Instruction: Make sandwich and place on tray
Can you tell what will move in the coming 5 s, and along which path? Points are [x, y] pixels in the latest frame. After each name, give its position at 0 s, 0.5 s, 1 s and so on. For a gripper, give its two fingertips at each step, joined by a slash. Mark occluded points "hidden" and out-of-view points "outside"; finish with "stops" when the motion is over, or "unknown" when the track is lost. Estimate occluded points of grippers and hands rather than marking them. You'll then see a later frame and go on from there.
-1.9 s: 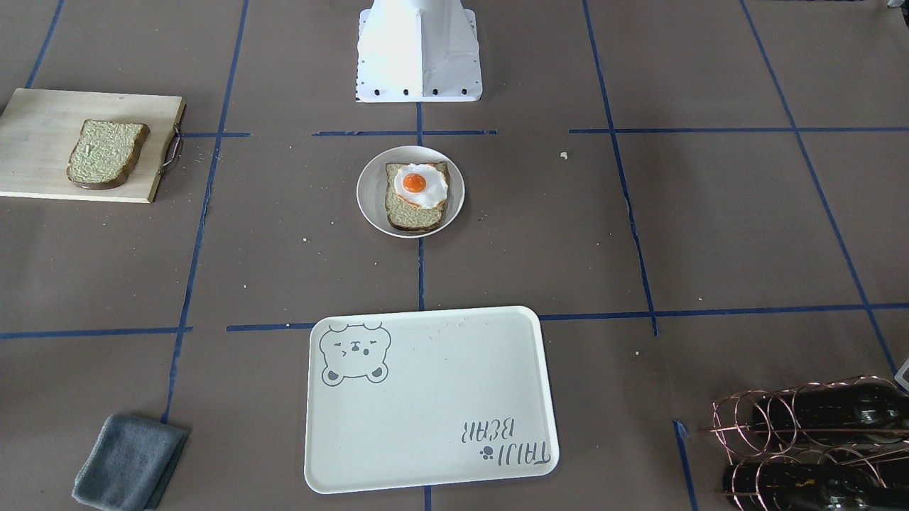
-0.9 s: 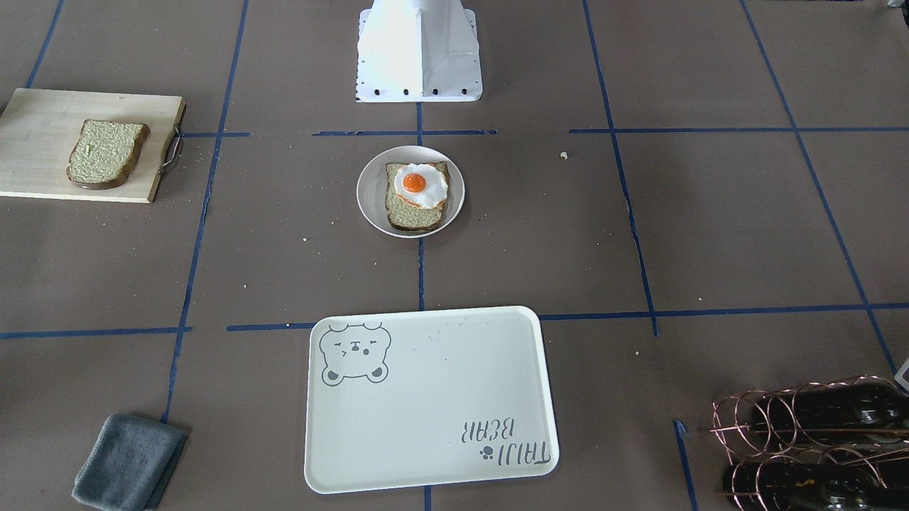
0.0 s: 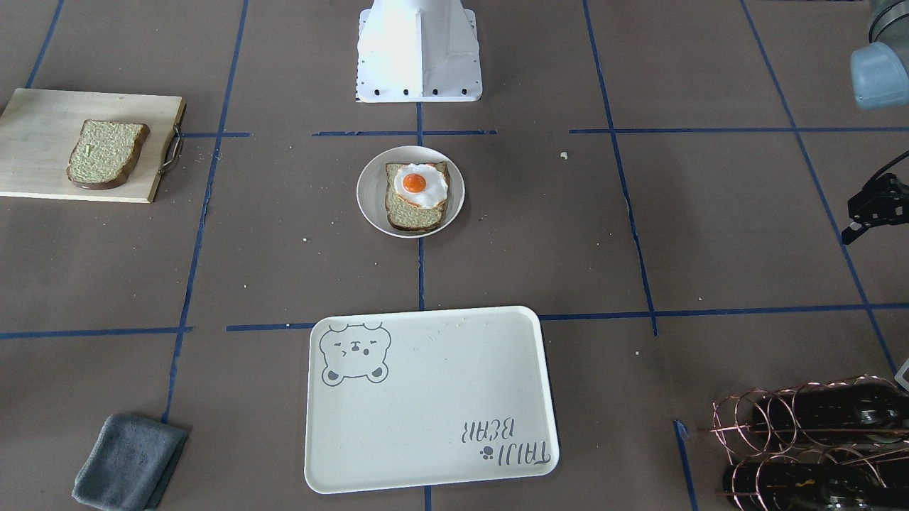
plain bread slice: [107, 153] [107, 153] [107, 153] [107, 153] [107, 153] [104, 153] [102, 153] [107, 153] [117, 153] [132, 157] [149, 163]
robot's left gripper: outside/[849, 240] [907, 263]/[839, 239] [894, 254]/[828, 229] stops
robot's right gripper: outside [30, 167]/outside [80, 154]/[36, 157] [91, 150]/[48, 152] [92, 146]/[57, 148] [98, 148]/[65, 150] [94, 151]/[75, 152] [96, 149]/[83, 150] [96, 147]/[89, 148] [96, 147]/[93, 147] [109, 149]/[106, 150]

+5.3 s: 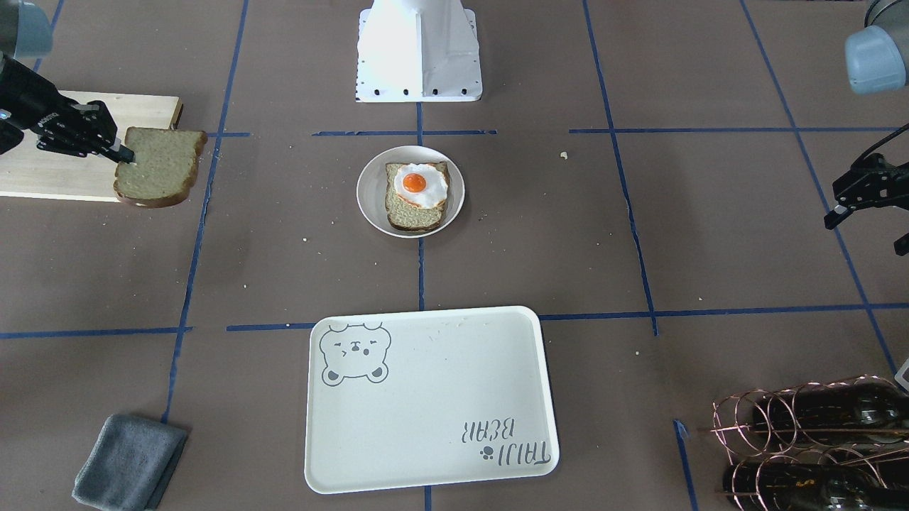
plain bread slice: [159, 166] [297, 178] [399, 186] [411, 186] stops
robot's left gripper: [895, 250]/[829, 226] [895, 251]/[830, 227] [895, 250]/[830, 227] [895, 250]/[830, 227] [895, 250]/[830, 228] [850, 248]/[787, 227] [694, 217]/[639, 201] [560, 186]/[513, 178] [503, 188]/[474, 184] [485, 191]/[461, 188] [474, 193]/[456, 191]
robot's right gripper: [145, 166]/[142, 168] [287, 184]/[284, 186] [380, 180]/[377, 181] [396, 179]/[392, 180] [398, 182]/[388, 184] [387, 196]/[347, 201] [325, 206]/[272, 208] [223, 205]/[163, 211] [148, 207]/[85, 216] [121, 206]/[57, 216] [115, 206]/[50, 216]

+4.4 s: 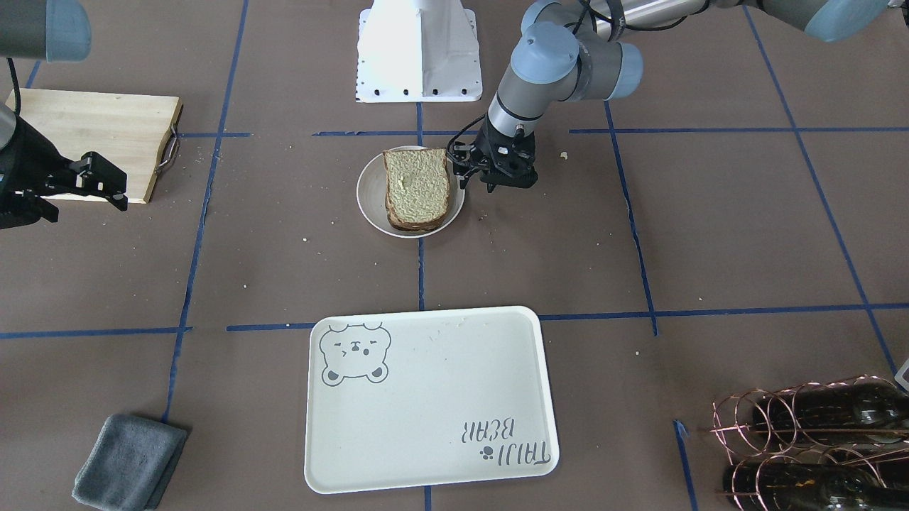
plain bread slice: [418, 187] [418, 187] [418, 187] [413, 198] [409, 208] [407, 227] [420, 296] [433, 365] [436, 381] [437, 388] [438, 389]
round white plate: [411, 192] [411, 192] [411, 192] [405, 203] [399, 214] [395, 234] [410, 304] [424, 375] [428, 390] [430, 397] [430, 397]
bread slice with fried egg: [416, 196] [416, 196] [416, 196] [410, 206] [404, 216] [401, 234] [415, 302] [430, 369] [433, 384] [434, 391] [435, 392]
robot's left gripper: [486, 191]/[462, 188] [475, 192]/[456, 190] [468, 196]/[454, 195] [461, 197]/[457, 196] [448, 195]/[446, 195] [444, 213]/[442, 213] [451, 284]/[450, 285] [461, 333]/[460, 334] [468, 346]/[465, 349] [488, 324]/[462, 347] [544, 279]/[503, 292]
robot's right gripper: [123, 205]/[58, 216] [116, 206]/[51, 216] [112, 204]/[47, 214] [109, 204]/[45, 214] [90, 205]/[25, 214] [10, 201]/outside outside outside outside outside outside

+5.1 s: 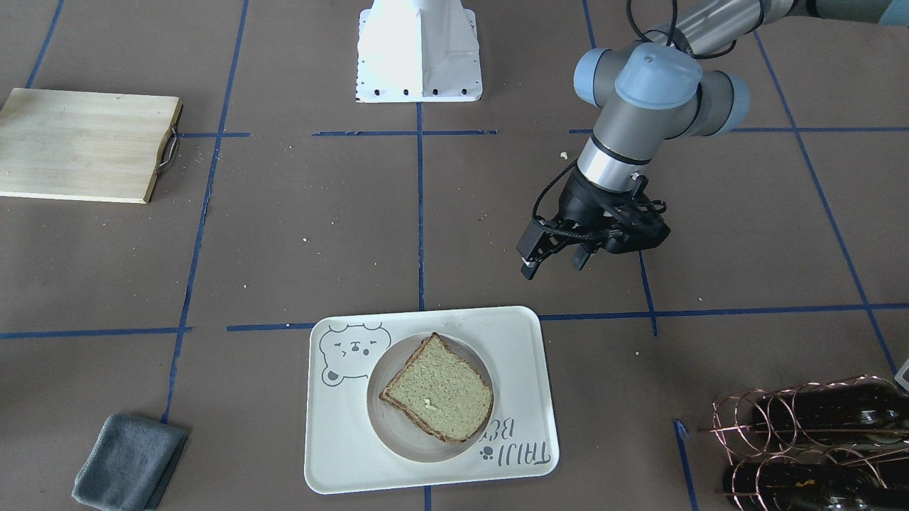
robot's left gripper: [571, 270]/[526, 278] [710, 263]/[650, 259] [876, 255]/[804, 244] outside/[862, 238] outside/[907, 208] outside outside stops

